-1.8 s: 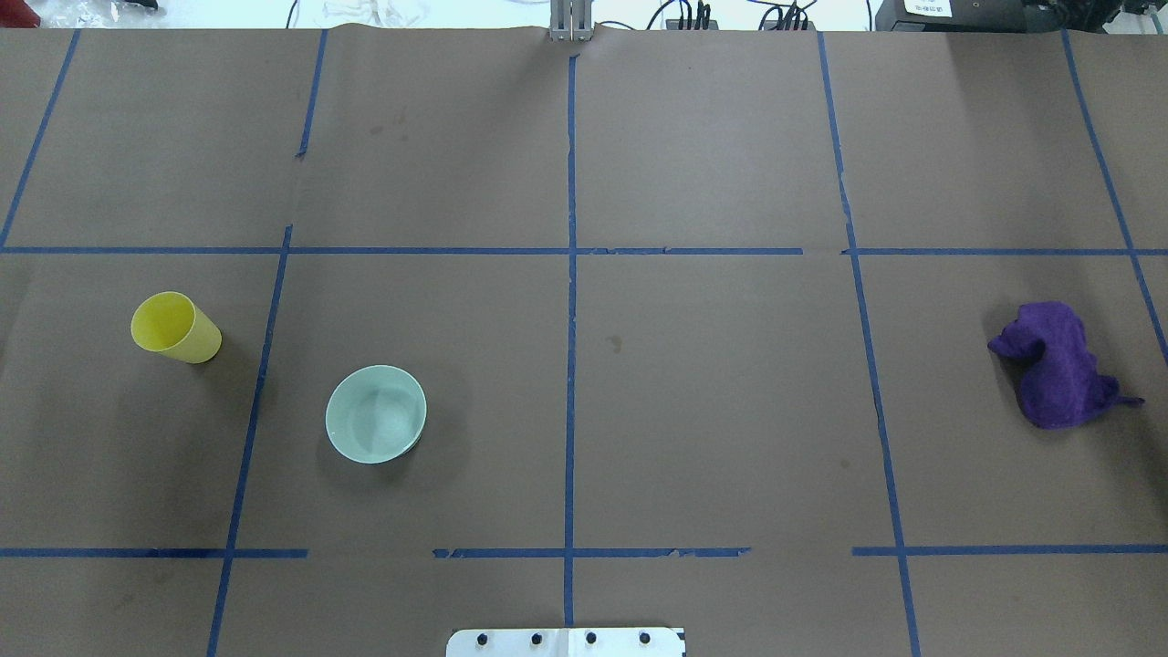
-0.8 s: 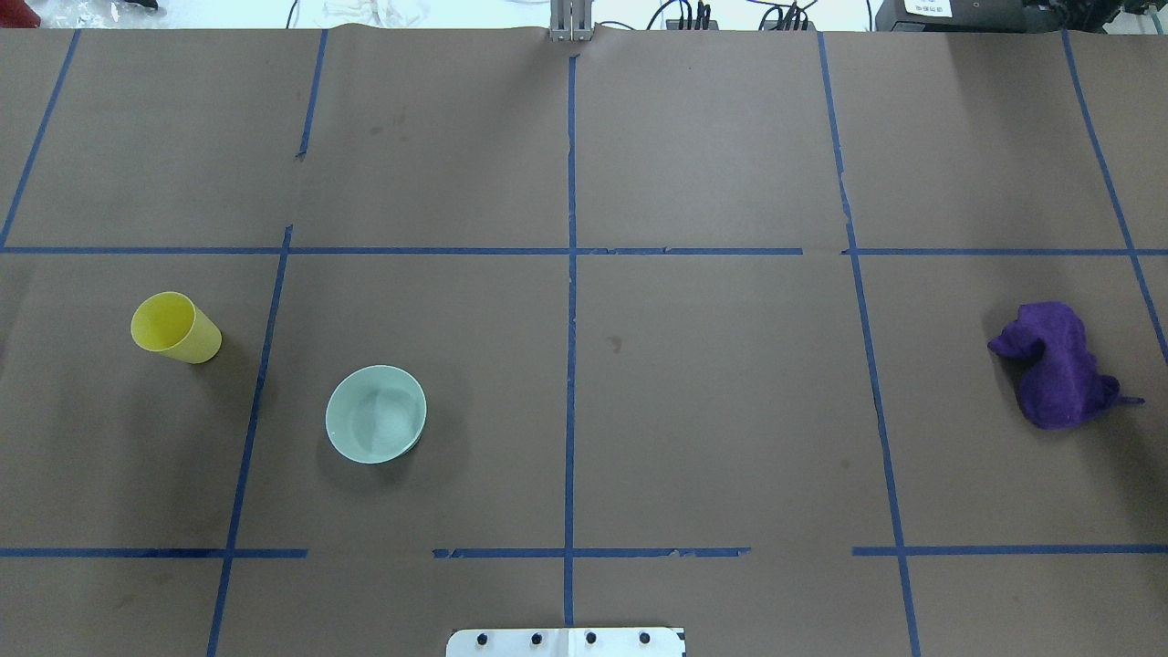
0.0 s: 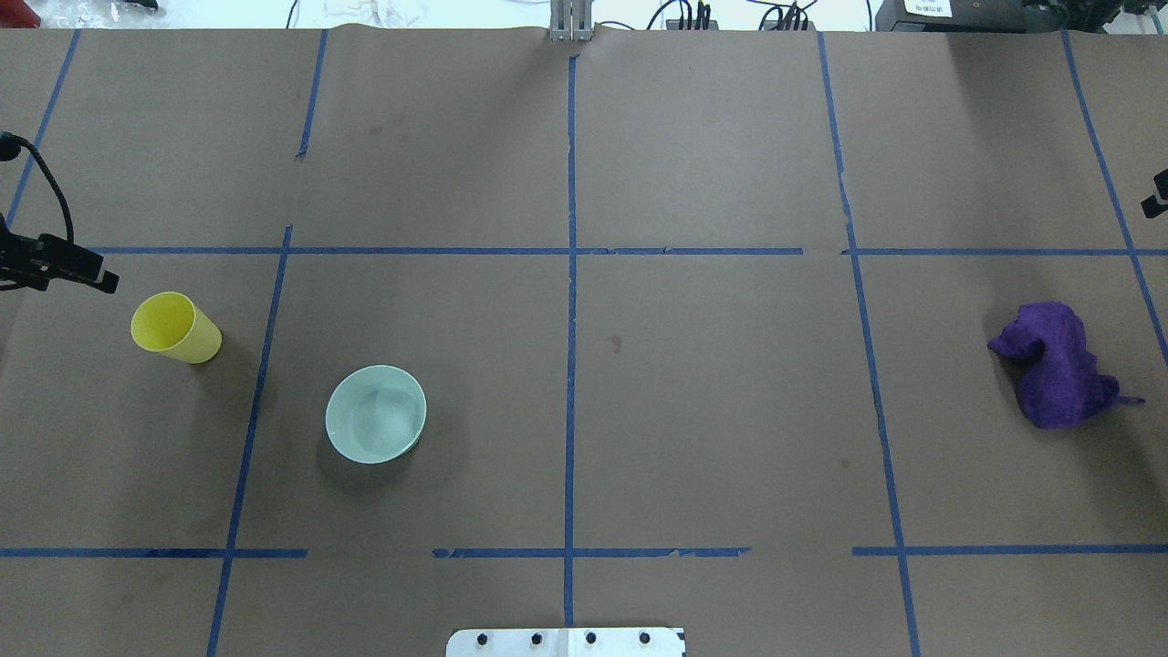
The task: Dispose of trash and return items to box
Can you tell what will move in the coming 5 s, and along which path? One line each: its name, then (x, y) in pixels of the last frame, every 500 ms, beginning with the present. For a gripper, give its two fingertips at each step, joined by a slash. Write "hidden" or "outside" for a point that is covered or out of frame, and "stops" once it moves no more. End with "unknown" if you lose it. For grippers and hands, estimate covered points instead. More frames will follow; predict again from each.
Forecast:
robot's left gripper: (49, 280)/(111, 284) (80, 312)/(144, 316) (110, 325)/(170, 331) (134, 328)/(169, 333) (150, 321)/(152, 322) (20, 261)/(22, 262) outside outside outside outside outside
robot's right gripper: (1155, 203)/outside (1138, 205)/outside (1131, 211)/outside (1129, 214)/outside (1121, 213)/outside (1008, 222)/(1073, 226) (817, 285)/(878, 301) (718, 317)/(781, 341) (842, 278)/(908, 299) (964, 304)/(1035, 314) (1007, 313)/(1081, 321)

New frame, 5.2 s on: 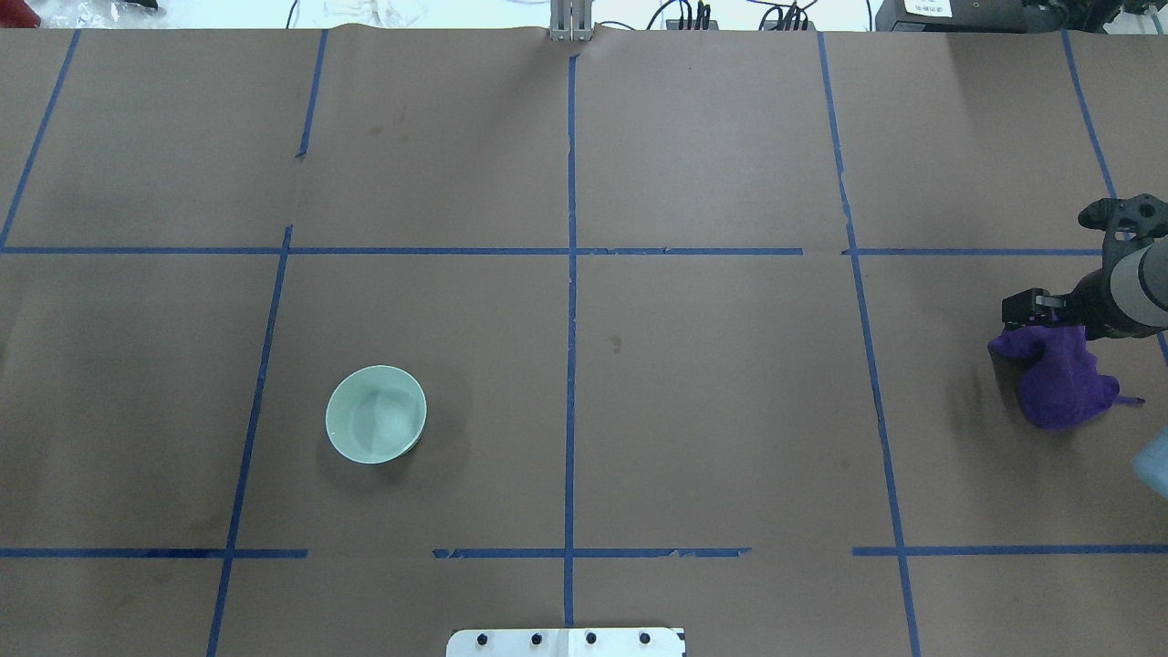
pale green bowl: (376, 414) (376, 414) (376, 414) (376, 414) (376, 414) (377, 415) (382, 422) (388, 428) (375, 391) (243, 277) (82, 234)
robot's left gripper: outside outside outside (170, 293)/(233, 286) (254, 339)/(317, 328) (285, 384)/(349, 373) (309, 433)/(372, 425) (344, 443)/(371, 440) (345, 402)/(348, 402) (225, 278)/(228, 278) (5, 217)/(7, 218)
robot's right gripper: (1012, 314)/(1087, 322) (1023, 323)/(1076, 329) (1047, 324)/(1051, 324) outside outside outside outside outside outside outside outside

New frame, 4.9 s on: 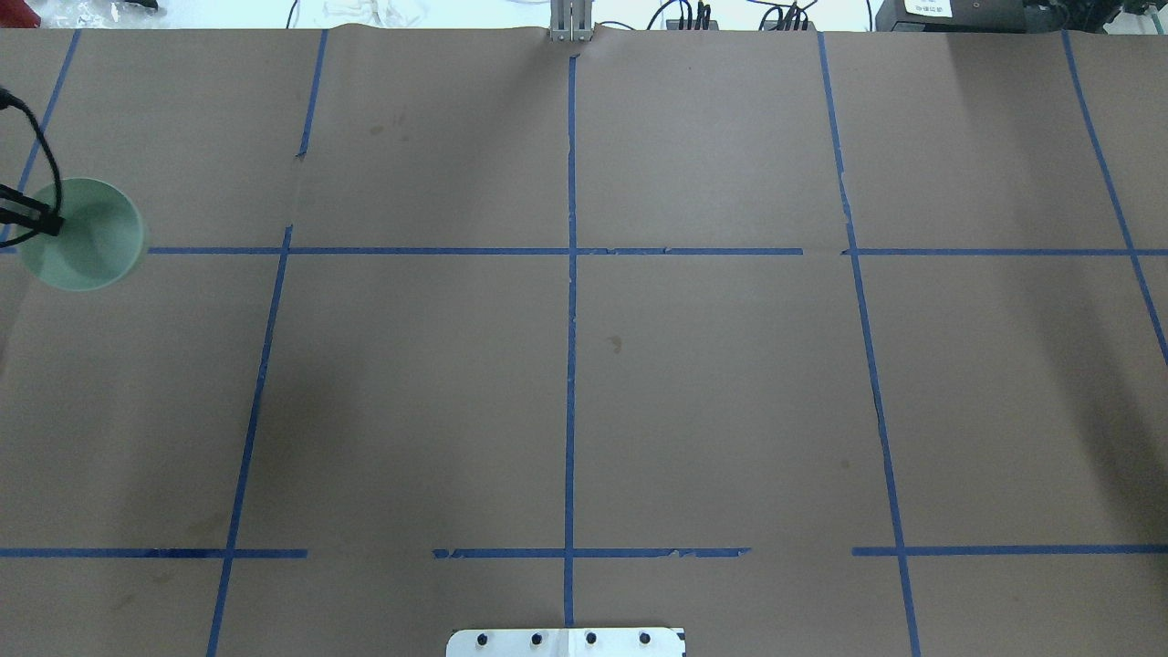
robot's left gripper: (51, 224)/(54, 225) outside outside outside outside outside outside outside outside outside outside
robot's right gripper: outside outside (1163, 226)/outside (1156, 232)/outside (1154, 233)/outside (1153, 232)/outside (1151, 224)/outside (1148, 212)/outside outside outside outside

